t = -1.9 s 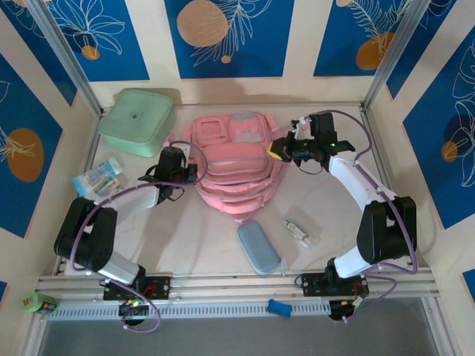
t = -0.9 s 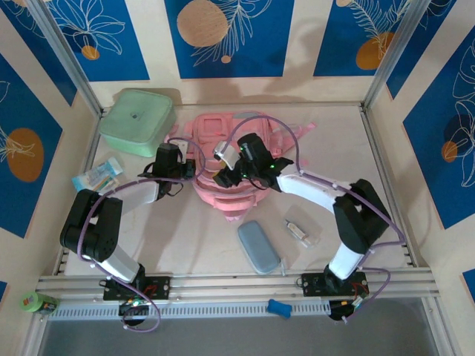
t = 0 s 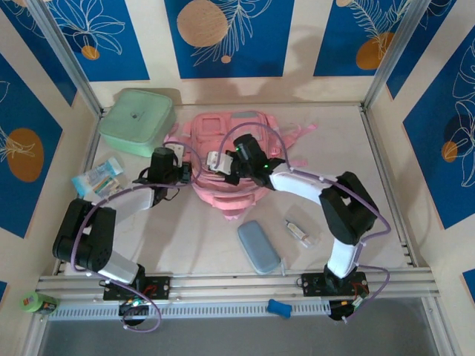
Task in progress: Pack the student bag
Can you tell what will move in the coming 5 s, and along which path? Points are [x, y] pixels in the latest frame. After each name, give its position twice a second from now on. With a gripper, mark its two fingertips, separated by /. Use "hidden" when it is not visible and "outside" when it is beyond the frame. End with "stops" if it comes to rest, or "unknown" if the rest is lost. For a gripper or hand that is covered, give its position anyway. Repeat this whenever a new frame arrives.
robot's left gripper: [188, 165]/[188, 165] [187, 165]/[187, 165] [187, 165]/[187, 165] [187, 165]/[187, 165] [188, 163]/[188, 163] [192, 153]/[192, 153] [180, 171]/[192, 168] [215, 229]/[228, 226] [241, 244]/[250, 241] [246, 240]/[251, 238] [244, 236]/[247, 234]
robot's right gripper: [217, 168]/[217, 168] [220, 178]/[220, 170] [209, 189]/[210, 175] [209, 177]/[210, 164] [216, 165]/[216, 163] [223, 167]/[224, 161] [226, 172]/[243, 151] [263, 209]/[286, 211] [264, 241]/[287, 246] [257, 244]/[277, 248] [254, 241]/[268, 245]

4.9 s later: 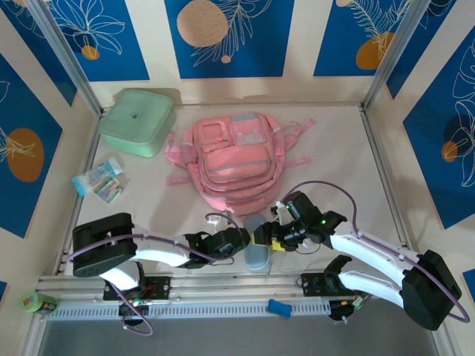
robot's left gripper: [244, 236]/[248, 235] [243, 235]/[246, 234] [241, 235]/[244, 234] [241, 235]/[244, 234] [235, 234]/[241, 232] [237, 234]/[239, 233] [239, 235]/[239, 235] [239, 233]/[240, 233] [237, 235]/[237, 235] stops
robot's right gripper: [254, 242]/[270, 245] [254, 242]/[268, 246] [258, 243]/[265, 245] [259, 244]/[263, 245] [264, 237]/[265, 238] [263, 239]/[265, 240] [256, 241]/[263, 243] [254, 244]/[263, 247] [248, 233]/[260, 239] [250, 243]/[259, 246] [254, 237]/[257, 239]

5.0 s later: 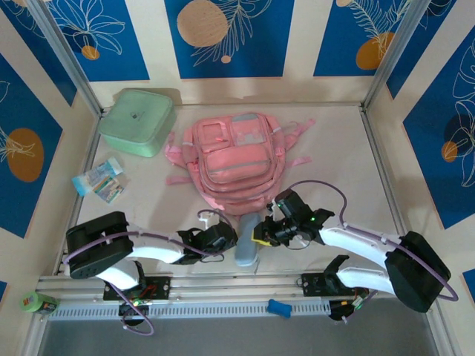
pink backpack: [235, 162] [235, 162] [235, 162] [235, 160] [235, 160] [239, 165] [240, 170] stops
blue pencil case: [248, 240] [254, 236] [273, 223] [277, 216] [279, 207] [269, 188] [246, 162] hidden hidden hidden hidden
robot's left gripper: [235, 235]/[235, 235] [231, 230]/[234, 229] [220, 177]/[234, 183] [234, 166]/[245, 181] [242, 162]/[242, 163] [244, 142]/[244, 142] [245, 141]/[245, 141] [246, 144]/[247, 144] [242, 162]/[252, 164] [192, 170]/[205, 165] [197, 173]/[205, 167]
robot's right gripper: [254, 237]/[257, 239] [260, 234]/[263, 235] [280, 224]/[282, 225] [285, 215]/[287, 217] [288, 210]/[290, 212] [278, 188]/[279, 190] [247, 157]/[252, 160] [250, 168]/[254, 171] [284, 178]/[290, 181] [270, 207]/[279, 210] [261, 215]/[271, 219]

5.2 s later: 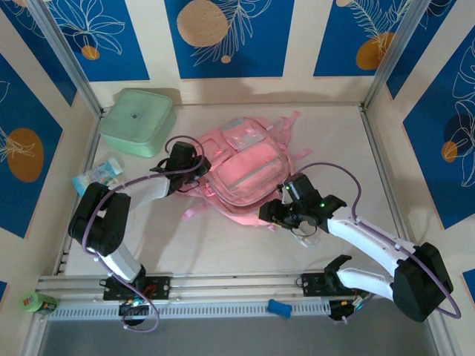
pink backpack: [240, 169] [239, 169] [239, 168] [241, 167] [243, 164] [244, 160] stops
robot's left gripper: [199, 170]/[206, 164] [200, 172]/[204, 168] [198, 175]/[201, 171] [203, 172]/[207, 168] [209, 165]/[209, 165] [218, 175]/[218, 174] [218, 176]/[218, 176] [217, 176]/[218, 176] [217, 177]/[217, 177] [217, 176]/[217, 175] [213, 179]/[213, 179]
robot's right gripper: [261, 216]/[271, 220] [260, 217]/[270, 220] [260, 218]/[270, 221] [259, 216]/[269, 220] [267, 208]/[276, 213] [279, 169]/[290, 175] [248, 190]/[261, 191] [225, 188]/[235, 189] [233, 189]/[240, 190] [229, 191]/[238, 191] [227, 189]/[234, 189]

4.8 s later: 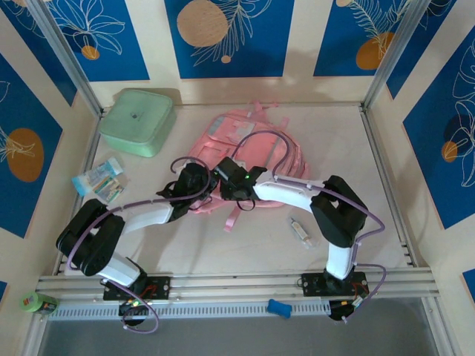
robot's left gripper: [217, 177]/[217, 177] [209, 181]/[210, 180] [211, 178]/[217, 170] [213, 178]/[216, 174] [215, 176]/[215, 175] [212, 170]/[212, 170] [212, 170]/[212, 170] [213, 170]/[213, 170] [212, 171]/[212, 171] [207, 167]/[207, 167] [199, 156]/[203, 151]
robot's right gripper: [228, 191]/[236, 191] [229, 189]/[233, 189] [234, 190]/[235, 190] [234, 191]/[234, 191] [233, 191]/[234, 191] [250, 198]/[250, 198] [231, 191]/[241, 192] [231, 189]/[237, 190] [241, 191]/[242, 191] [267, 198]/[268, 198] [252, 197]/[252, 197]

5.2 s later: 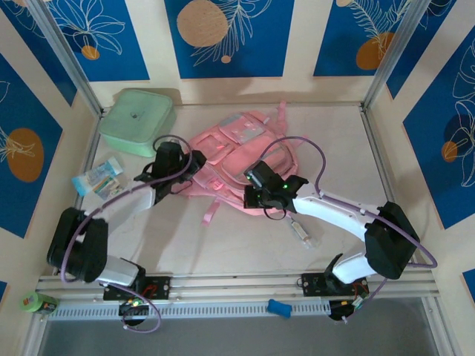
pink backpack: [240, 162] [240, 162] [239, 164] [237, 166] [237, 169] [237, 172] [237, 174] [237, 174] [234, 175] [227, 175] [220, 176]
robot's left gripper: [196, 166]/[204, 158] [220, 191]/[228, 182] [235, 186]/[235, 186] [219, 177]/[219, 177] [198, 173]/[199, 172] [200, 188]/[210, 179] [226, 201]/[233, 192] [232, 200]/[235, 195] [229, 193]/[229, 193] [202, 191]/[202, 191] [188, 189]/[188, 189]
robot's right gripper: [251, 198]/[251, 198] [251, 200]/[251, 200] [252, 200]/[252, 200] [266, 192]/[267, 192] [255, 201]/[255, 201] [251, 206]/[251, 205] [253, 207]/[253, 207] [252, 206]/[253, 206] [253, 206]/[254, 206] [262, 195]/[262, 195] [263, 184]/[263, 184]

